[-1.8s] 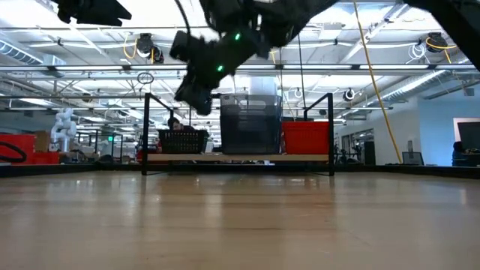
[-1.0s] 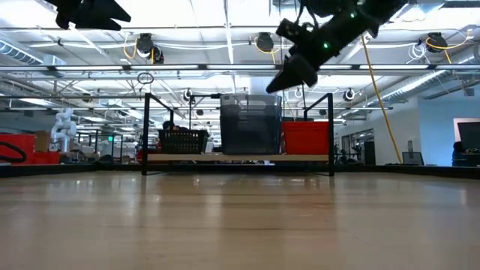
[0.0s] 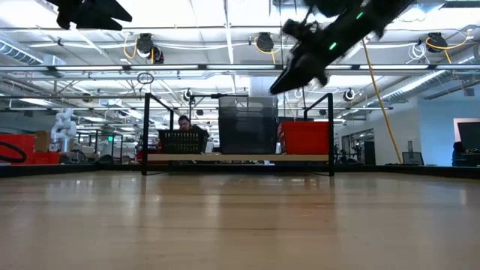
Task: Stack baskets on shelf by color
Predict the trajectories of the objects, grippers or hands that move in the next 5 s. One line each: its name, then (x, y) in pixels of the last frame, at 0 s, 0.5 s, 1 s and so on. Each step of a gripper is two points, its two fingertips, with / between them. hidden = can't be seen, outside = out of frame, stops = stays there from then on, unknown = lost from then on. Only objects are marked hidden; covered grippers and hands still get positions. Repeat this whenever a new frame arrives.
black slotted basket: hidden hidden hidden hidden hidden (427, 67) (219, 44) (188, 69) (188, 102) (183, 108) (184, 120)
left gripper: (132, 20)/(122, 29) (140, 13)/(130, 27) outside outside (189, 0)/(189, 2) outside (145, 9)/(140, 11) (140, 18)/(126, 21) (134, 12)/(120, 16) (132, 16)/(120, 19) (132, 21)/(121, 24)
right gripper: (270, 91)/(272, 94) outside outside outside outside outside outside (206, 59)/(209, 62) (201, 93)/(205, 96) (196, 103)/(199, 105) (197, 117)/(200, 119)

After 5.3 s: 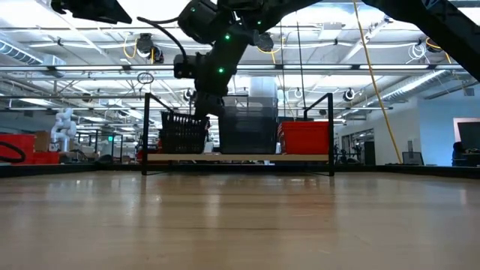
black slotted basket: hidden hidden hidden hidden hidden hidden hidden hidden hidden (25, 116) (72, 143)
left gripper: (131, 22)/(121, 25) (133, 21)/(123, 25) (135, 20)/(124, 26) (134, 19)/(127, 32) (98, 72)/(90, 96) outside outside outside outside (84, 97)/(73, 104) (153, 122)/(140, 127)
right gripper: (197, 120)/(200, 122) (185, 95)/(188, 98) (174, 69)/(177, 74) (139, 65)/(142, 71) (135, 77)/(139, 82) (215, 22)/(218, 27) outside (259, 7)/(254, 17) (254, 8)/(252, 18) (226, 28)/(239, 41) (187, 97)/(210, 117)

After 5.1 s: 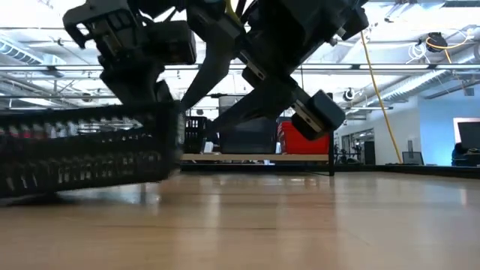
black slotted basket: (181, 128) (181, 128) (181, 128) (181, 128) (181, 128) (181, 128) (181, 128) (181, 129) (181, 133) (181, 138) (181, 138)
black slotted basket: (81, 149) (90, 138) (103, 153) (108, 140) (112, 132) (108, 139) (103, 147) (161, 70) (204, 47) (186, 96) (183, 117)
left gripper: (167, 127)/(154, 132) (179, 113)/(165, 116) (180, 133)/(173, 138) (177, 93)/(172, 100) (176, 58)/(172, 67) (176, 45)/(171, 55) (177, 33)/(170, 43) (160, 27)/(152, 35) (134, 24)/(124, 31) (128, 41)/(118, 44) (125, 45)/(115, 47)
right gripper: (179, 110)/(205, 132) (187, 124)/(216, 144) (198, 113)/(223, 126) (192, 130)/(215, 143) (187, 145)/(206, 158) (185, 153)/(199, 165) (184, 160)/(191, 171) (194, 79)/(199, 85) (206, 48)/(210, 52) (188, 97)/(192, 100) (190, 116)/(194, 118)

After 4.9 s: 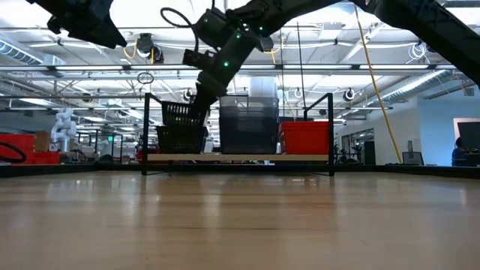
black slotted basket: (184, 116) (182, 124) (182, 125) (182, 126) (181, 127) (180, 129) (176, 136) stops
left gripper: (125, 45)/(115, 47) (125, 45)/(115, 47) (144, 52)/(136, 54) (163, 58)/(157, 60) (191, 77)/(188, 79) (202, 107)/(198, 109) (199, 109)/(195, 109) (203, 60)/(198, 62) (186, 37)/(181, 42) (150, 47)/(148, 53) (133, 67)/(131, 73)
right gripper: (191, 115)/(194, 117) (188, 121)/(192, 124) (224, 94)/(227, 97) (260, 66)/(262, 70) (294, 56)/(296, 61) (308, 66)/(310, 70) (309, 71)/(311, 75) (311, 72)/(314, 77) (320, 27)/(323, 32) outside (383, 8)/(385, 13)

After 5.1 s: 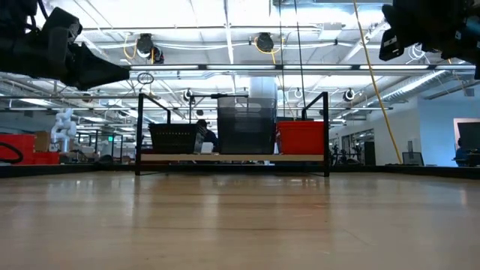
left gripper: (130, 71)/(128, 77) (124, 75)/(122, 80) (120, 82)/(119, 86) (119, 89)/(118, 93) stops
right gripper: (383, 8)/(385, 13) (383, 16)/(386, 20) (383, 21)/(386, 26) stops

